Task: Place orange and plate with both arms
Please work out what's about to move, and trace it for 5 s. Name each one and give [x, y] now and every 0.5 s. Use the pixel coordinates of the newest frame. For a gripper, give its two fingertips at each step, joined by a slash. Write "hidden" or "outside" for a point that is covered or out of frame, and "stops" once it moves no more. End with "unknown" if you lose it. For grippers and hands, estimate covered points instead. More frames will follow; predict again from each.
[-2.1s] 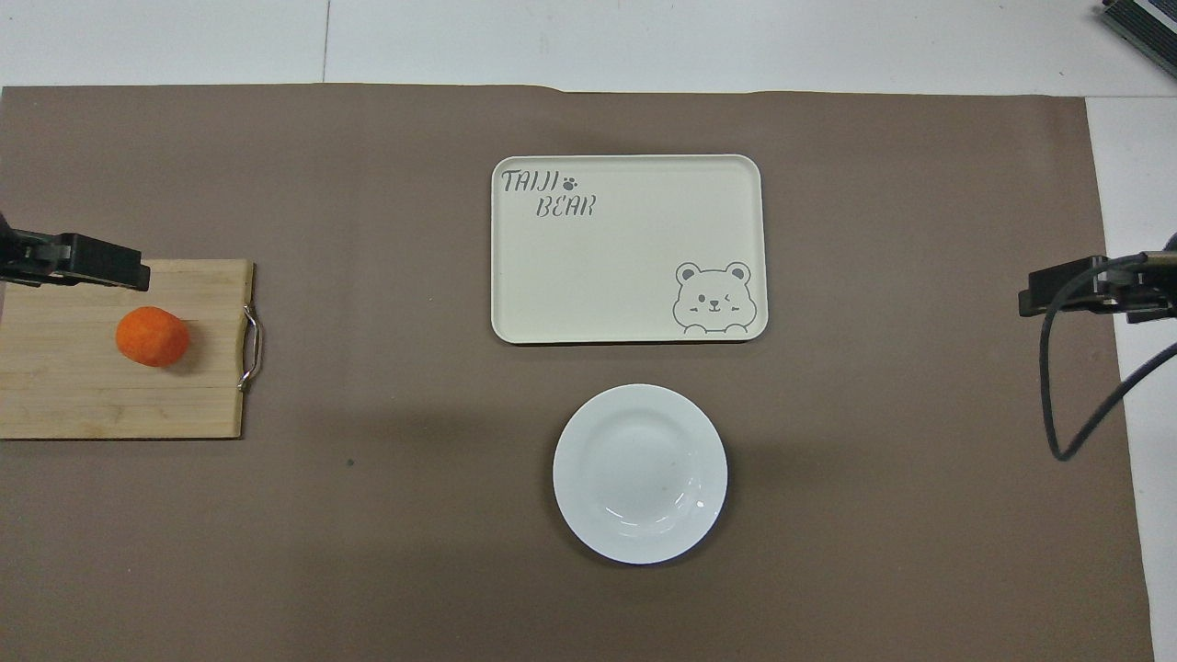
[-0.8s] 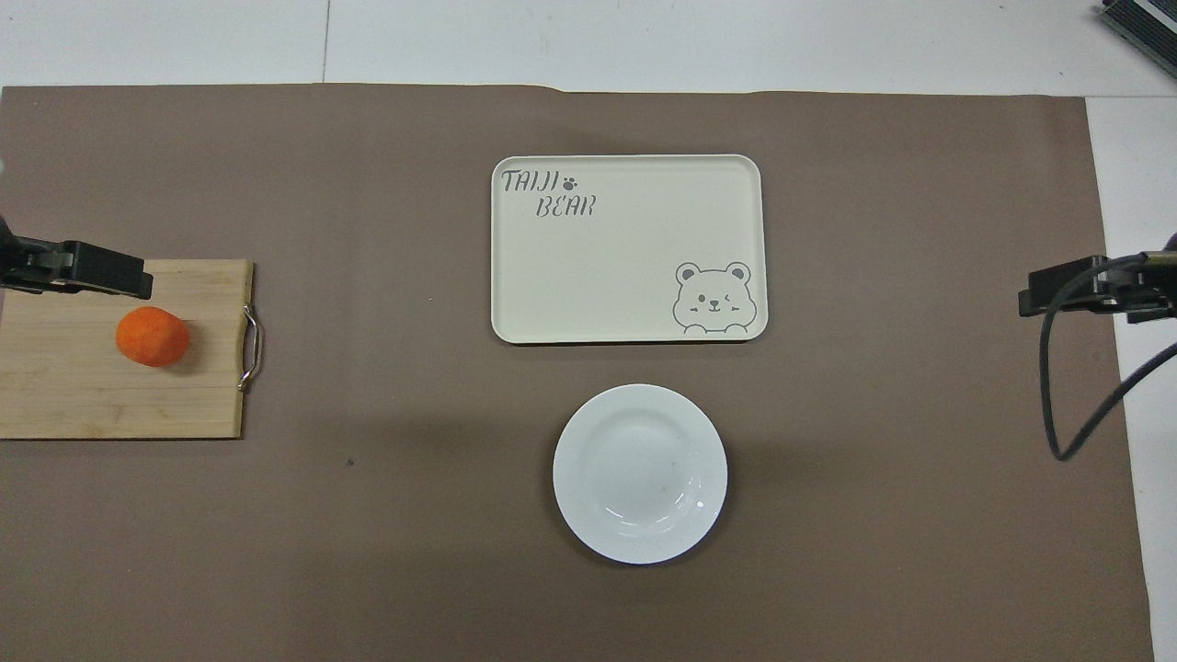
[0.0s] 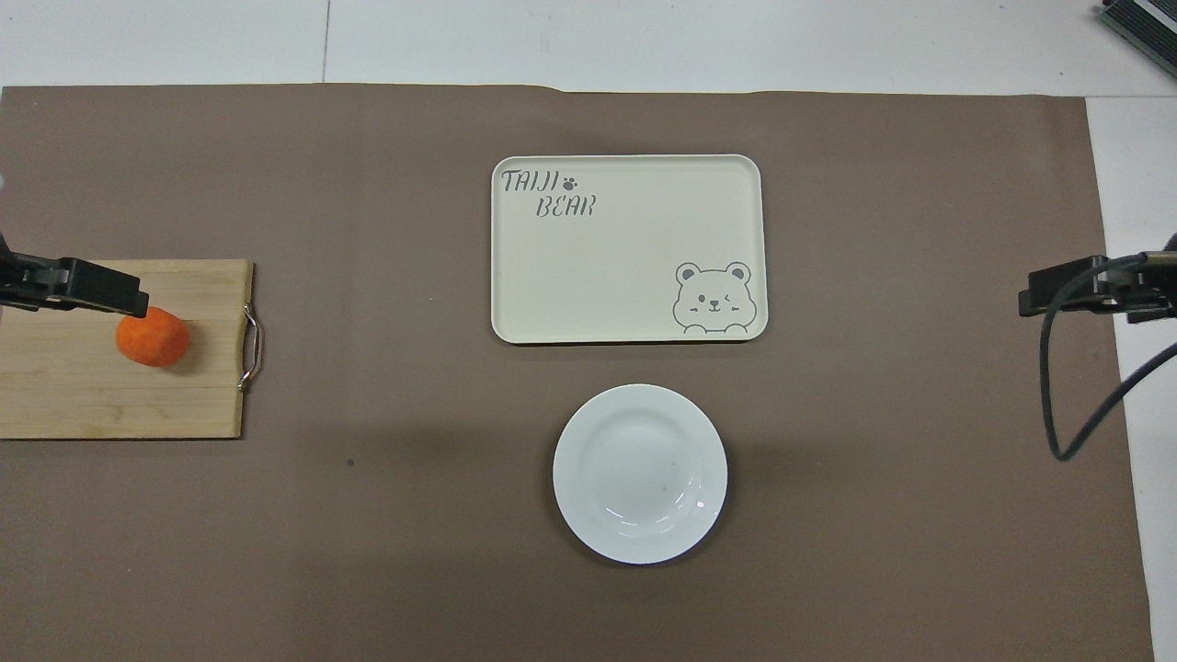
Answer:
orange fruit: [153, 336] [153, 336] [153, 336] [153, 336] [153, 336] [153, 336] [153, 334] [149, 305] [149, 288] [195, 292] [327, 324]
robot's left gripper: [133, 303]/[33, 298] [89, 307]/outside [93, 306]/[10, 291] [119, 301]/[44, 286] [155, 315]/[87, 303] [179, 334]/[115, 324] [182, 334]/[130, 328] [180, 306]/[126, 303] [182, 283]/[123, 283] [224, 287]/[161, 291] [359, 300]/[295, 309]

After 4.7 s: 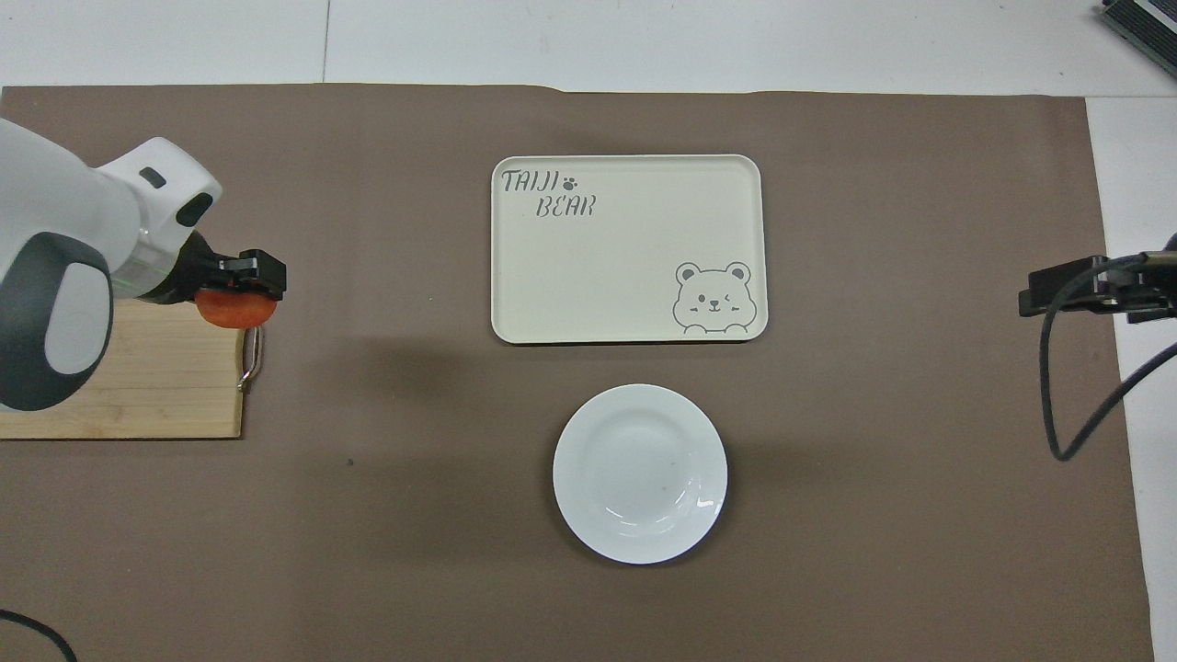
orange fruit: [235, 298] [374, 337] [458, 360] hidden hidden [640, 460] stops
robot's left gripper: [269, 288]/[206, 294] [406, 312]/[343, 322] [539, 377]/[475, 386] [619, 426]/[560, 432] [660, 449]/[604, 451] [671, 446]/[602, 450] [566, 348]/[492, 358] [427, 276]/[349, 280] [286, 268]/[205, 265] [191, 280]/[101, 274] [146, 281]/[48, 278]
robot's right gripper: [1129, 311]/[1028, 304] [1129, 311]/[1028, 304] [1129, 311]/[1028, 304] [1129, 311]/[1028, 304] [1129, 311]/[1028, 304] [1116, 314]/[1016, 307] [958, 345]/[887, 340] [832, 383]/[784, 384] [754, 416]/[722, 416] [717, 431]/[683, 431] [708, 442]/[675, 440]

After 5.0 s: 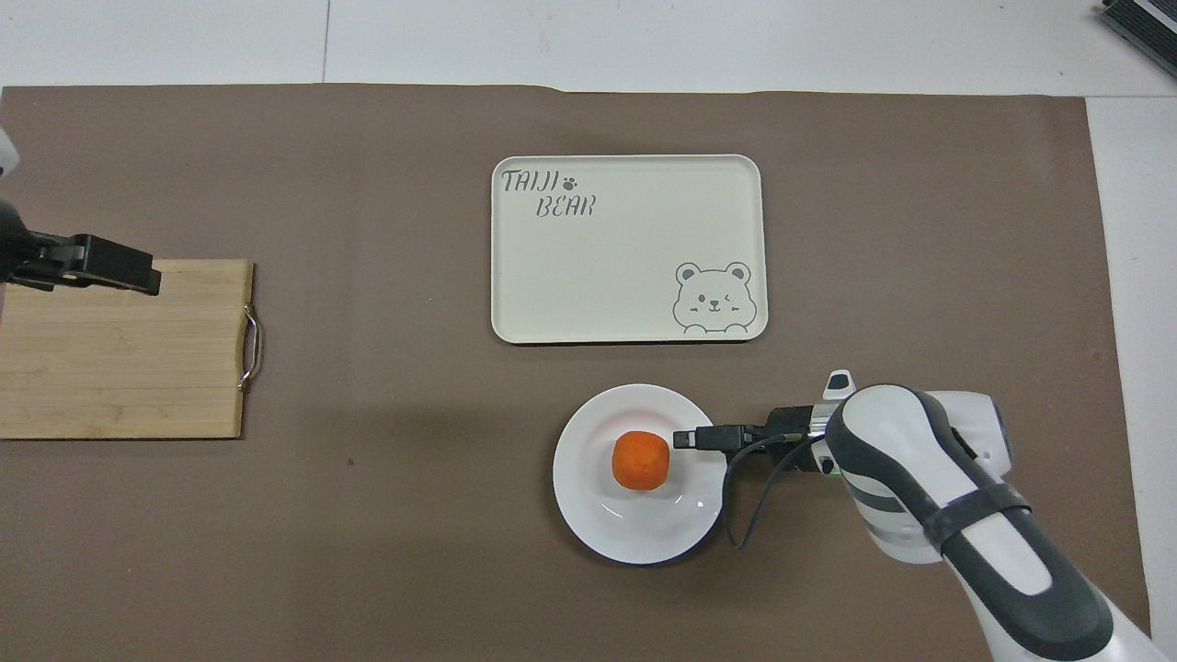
orange fruit: [640, 460] [636, 460] [615, 417] [589, 368] [578, 265] [581, 239] [587, 229] [591, 237] stops
round white plate: [640, 473] [636, 473] [628, 444] [619, 403] [609, 300] [615, 264] [621, 250] stops
robot's right gripper: [708, 443]/[675, 440] [692, 449]/[679, 447] [684, 437]/[682, 437] [679, 388]/[677, 388] [671, 293]/[670, 293] [666, 242]/[664, 241] [682, 244]/[680, 243] [683, 249]/[678, 248] [724, 251]/[684, 249] [806, 224]/[749, 230] [864, 243]/[799, 237]

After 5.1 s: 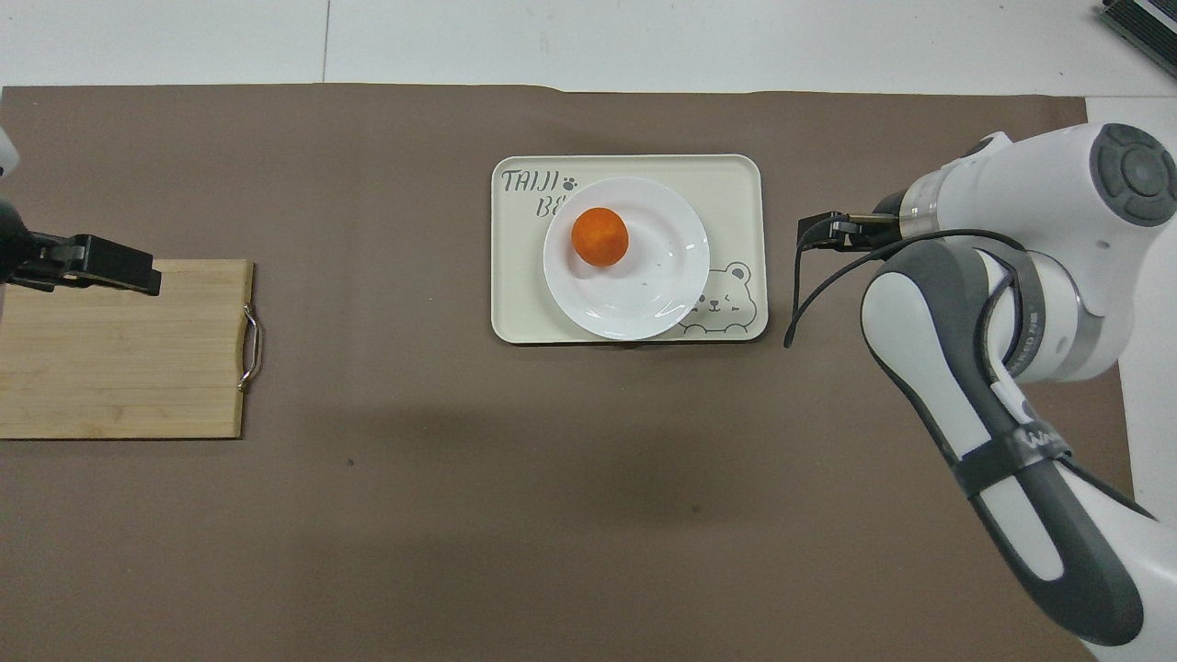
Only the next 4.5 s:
robot's right gripper: [871, 251]/[804, 242] [938, 285]/[863, 277] [1021, 294]/[945, 293] [1102, 311]/[1014, 314] [1127, 289]/[1030, 291] [1098, 287]/[1000, 296] [1105, 308]/[1007, 316] [1121, 300]/[1019, 309] [1118, 322]/[1017, 330] [1121, 324]/[1020, 332]

